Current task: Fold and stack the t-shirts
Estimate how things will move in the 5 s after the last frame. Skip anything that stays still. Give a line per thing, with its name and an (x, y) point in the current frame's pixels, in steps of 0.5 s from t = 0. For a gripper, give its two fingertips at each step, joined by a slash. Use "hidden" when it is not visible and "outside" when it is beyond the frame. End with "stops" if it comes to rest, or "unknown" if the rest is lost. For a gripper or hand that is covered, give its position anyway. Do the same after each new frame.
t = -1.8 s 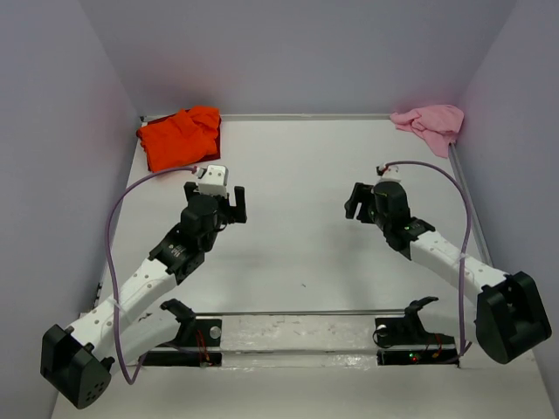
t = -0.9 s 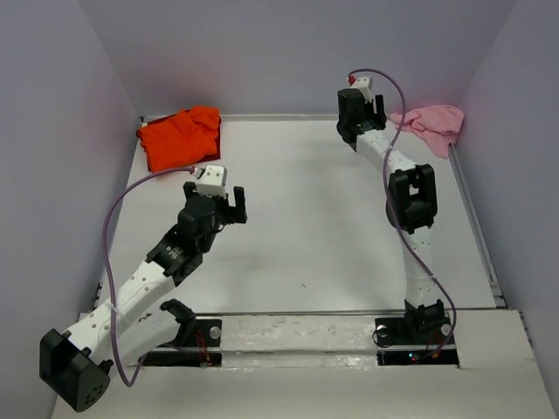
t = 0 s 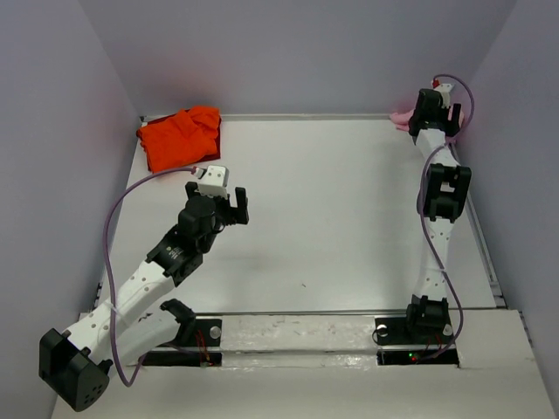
pink t-shirt: (433, 125) (433, 125) (433, 125) (433, 125) (433, 125) (433, 125) (433, 125) (433, 125) (433, 125) (425, 132) (384, 165)
right gripper: (418, 106)/(457, 105) (418, 122)/(438, 127) (417, 133)/(428, 140) (414, 136)/(425, 145) (409, 137)/(421, 146) (412, 136)/(424, 145) (420, 136)/(431, 146) (423, 139)/(434, 150) (424, 143)/(431, 150) (409, 152)/(412, 155) (361, 168)/(364, 171)

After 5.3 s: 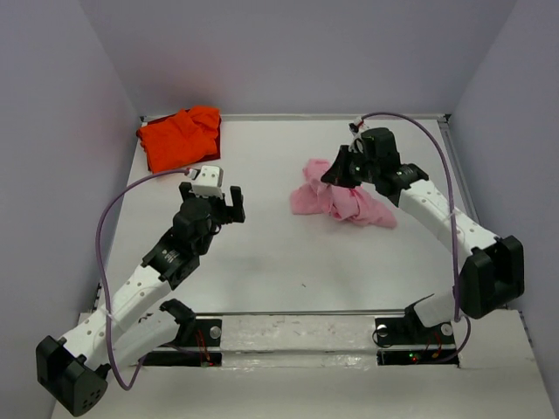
pink t-shirt: (339, 197) (320, 184) (339, 194) (336, 212) (334, 231) (332, 240) (332, 240) (332, 240) (332, 240) (332, 241) (335, 247)
right gripper: (321, 179)/(325, 182) (336, 114)/(338, 118) (371, 117)/(373, 120) (357, 151)/(361, 155) (344, 186)/(349, 189) (337, 220)/(344, 224) (330, 213)/(337, 214) (314, 187)/(321, 187) (312, 181)/(318, 182) (311, 187)/(321, 187) (320, 199)/(324, 200)

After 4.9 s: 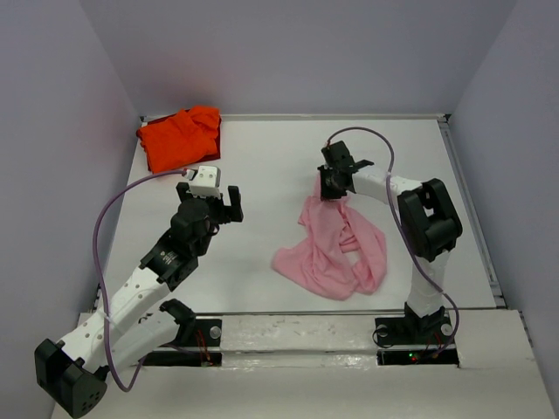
pink t-shirt: (335, 246) (335, 249) (332, 253) (324, 261) (319, 261) (317, 255) (316, 253) (316, 253) (316, 254) (318, 251) (319, 239)
left gripper: (181, 183)/(233, 186) (181, 183)/(233, 186) (180, 184)/(232, 186) (178, 184)/(230, 186) (171, 186)/(224, 185) (164, 188)/(219, 184) stops
right gripper: (322, 198)/(326, 199) (308, 202)/(311, 203) (288, 213)/(294, 212) (263, 234)/(272, 231) (250, 234)/(263, 229) (258, 214)/(271, 210) (257, 211)/(270, 207) (260, 211)/(269, 208) (260, 212)/(264, 211) (271, 201)/(274, 200) (294, 156)/(297, 156)

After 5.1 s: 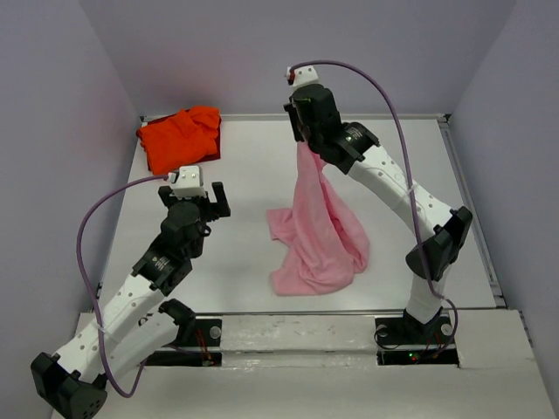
pink t-shirt: (319, 235) (323, 199) (341, 169) (314, 218) (279, 210) (297, 207) (300, 214) (303, 222) (298, 223) (307, 220) (337, 223)
left gripper: (163, 187)/(218, 183) (168, 186)/(221, 183) (169, 186)/(222, 183) (163, 188)/(217, 182) (152, 192)/(206, 181) (153, 191)/(207, 180) (158, 189)/(211, 180) (163, 187)/(215, 181) stops
right gripper: (300, 141)/(304, 141) (327, 98)/(330, 99) (356, 55)/(358, 59) (256, 158)/(259, 160) (257, 132)/(259, 135) (347, 158)/(351, 159) (331, 193)/(339, 193) (314, 227)/(326, 225) (296, 229)/(304, 228) (314, 223)/(317, 223) (349, 226)/(353, 227)

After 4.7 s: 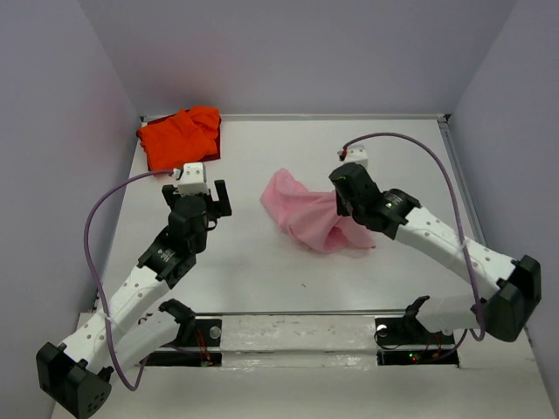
pink t-shirt: (320, 216) (348, 227) (300, 218) (251, 170) (282, 185) (291, 205) (301, 224) (301, 231) (296, 228) (290, 226) (276, 216)
left gripper: (167, 186)/(219, 181) (166, 185)/(219, 180) (156, 189)/(209, 178) (151, 192)/(204, 178) (154, 189)/(207, 177) (160, 186)/(213, 178) (167, 184)/(219, 178) (170, 183)/(222, 178) (171, 183)/(222, 179) (172, 183)/(223, 179) (163, 186)/(215, 178)
right gripper: (339, 214)/(342, 215) (357, 234)/(360, 236) (290, 197)/(294, 198) (273, 138)/(275, 141) (312, 163)/(316, 166) (322, 199)/(331, 201) (332, 234)/(346, 235) (323, 252)/(338, 251) (299, 258)/(315, 255) (276, 264)/(291, 259) (250, 245)/(263, 240)

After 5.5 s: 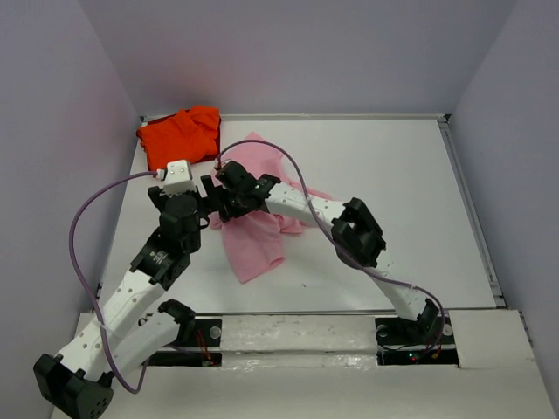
pink t-shirt: (259, 205) (257, 205) (255, 204) (252, 203) (265, 191) (286, 181) (283, 174) (278, 170) stops
left gripper: (152, 189)/(205, 176) (156, 187)/(208, 175) (160, 184)/(210, 173) (161, 183)/(210, 171) (161, 182)/(209, 170) (162, 182)/(210, 171) (163, 182)/(211, 172) (176, 187)/(219, 178) (205, 199)/(237, 192) (233, 211)/(254, 206) (248, 217)/(264, 214)
right gripper: (224, 221)/(236, 216) (240, 222)/(254, 217) (254, 223)/(269, 218) (251, 220)/(266, 215) (265, 201)/(280, 198) (287, 187)/(301, 186) (282, 175)/(297, 176) (282, 170)/(297, 172) (295, 174)/(310, 176) (308, 179)/(322, 180) (315, 181)/(329, 182)

